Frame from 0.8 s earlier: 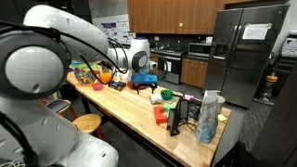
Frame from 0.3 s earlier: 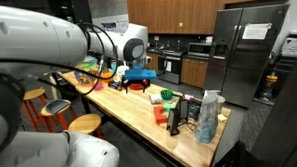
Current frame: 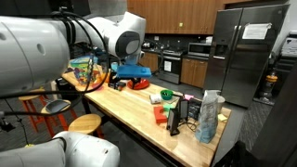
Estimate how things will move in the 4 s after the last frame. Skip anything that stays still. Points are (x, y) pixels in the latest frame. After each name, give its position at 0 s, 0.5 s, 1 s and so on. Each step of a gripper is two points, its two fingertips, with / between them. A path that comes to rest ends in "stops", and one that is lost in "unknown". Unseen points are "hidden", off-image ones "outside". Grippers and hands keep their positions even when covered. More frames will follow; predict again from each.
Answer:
gripper: (132, 88)/(116, 89) (129, 85)/(112, 85) (129, 87)/(112, 87) (113, 86)/(98, 88) (110, 90)/(99, 95) (105, 90)/(98, 97) (105, 91)/(100, 98) stops

